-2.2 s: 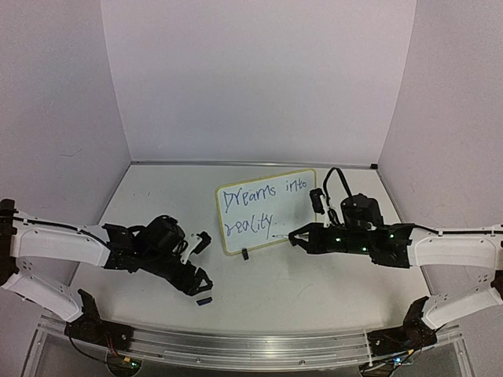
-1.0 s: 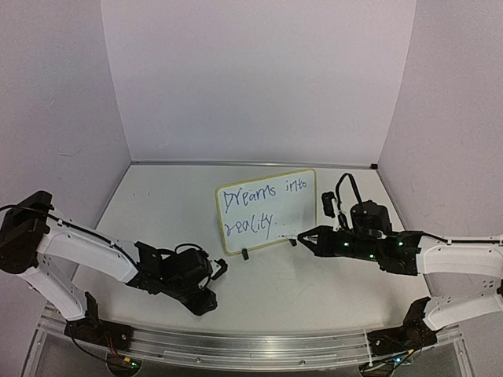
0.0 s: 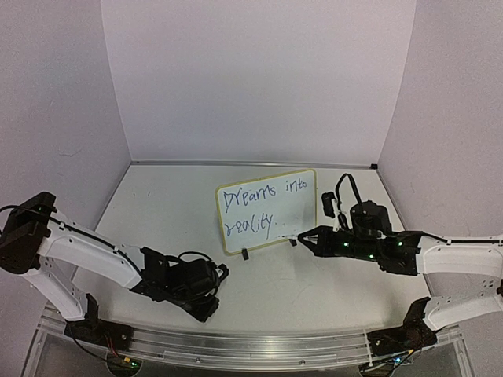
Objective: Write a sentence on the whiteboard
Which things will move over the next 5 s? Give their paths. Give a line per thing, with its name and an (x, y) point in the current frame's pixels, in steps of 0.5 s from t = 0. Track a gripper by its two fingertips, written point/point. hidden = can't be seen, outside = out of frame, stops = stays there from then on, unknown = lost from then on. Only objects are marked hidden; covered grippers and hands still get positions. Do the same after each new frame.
white marker pen: (299, 236) (303, 240) (282, 256) (270, 271) (264, 279) (262, 282) (261, 284) stops
blue marker cap: hidden hidden (235, 291) (238, 295) (240, 295) (240, 296) (240, 297) (241, 298) stops
left gripper: (207, 319)/(217, 306) (204, 317)/(212, 306) (232, 298)/(235, 292) (237, 300)/(239, 295) (238, 301)/(240, 296) (238, 303)/(240, 297) (238, 304)/(240, 298) stops
right gripper: (298, 235)/(299, 239) (300, 238)/(301, 242) (282, 252)/(284, 257) (268, 268)/(271, 273) (264, 275)/(267, 280) (263, 277)/(266, 282) (261, 279)/(265, 284) (258, 281)/(261, 286) (254, 284)/(257, 289) stops

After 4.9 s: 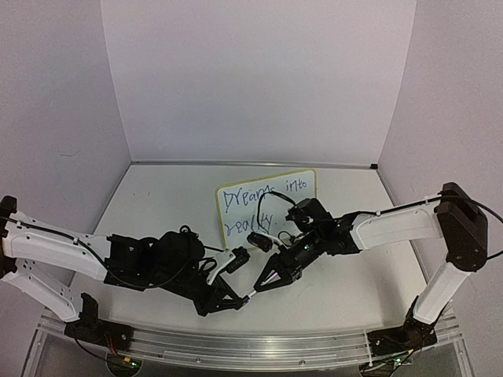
white marker pen: (259, 287) (259, 287) (258, 286) (258, 286) (259, 286) (258, 287) (257, 288) (255, 286) (250, 269) (214, 262) (180, 237)
blue marker cap: (244, 300) (244, 300) (243, 299) (243, 299) (244, 298) (243, 298) (242, 300) (239, 299) (234, 284) (201, 280) (175, 255)
left gripper: (240, 307)/(243, 300) (240, 307)/(243, 300) (240, 311)/(241, 304) (241, 309)/(243, 303) (242, 308)/(244, 302) (241, 308)/(243, 302) (239, 310)/(241, 304) (237, 309)/(239, 302) (233, 294)/(235, 287) (201, 288)/(204, 280) (176, 260)/(174, 255)
right gripper: (254, 287)/(257, 291) (254, 287)/(257, 291) (253, 285)/(256, 290) (254, 284)/(257, 290) (254, 284)/(258, 290) (253, 285)/(257, 290) (251, 286)/(255, 292) (249, 285)/(252, 291) (256, 267)/(261, 273) (305, 223)/(306, 227) (326, 216)/(327, 220)

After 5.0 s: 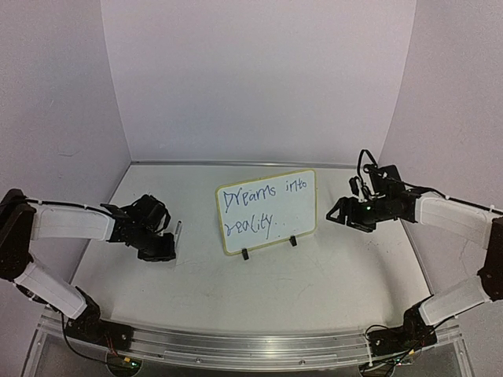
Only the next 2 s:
white marker pen: (178, 235) (174, 219) (175, 224) stops
blue marker cap: (174, 254) (171, 235) stops
left gripper: (174, 258)/(172, 253) (172, 238)/(171, 233) (172, 226)/(169, 221) (123, 195)/(123, 187) (118, 216)/(115, 213)
right gripper: (327, 215)/(329, 219) (336, 208)/(338, 213) (342, 204)/(345, 210) (372, 196)/(374, 209) (385, 208)/(381, 226)

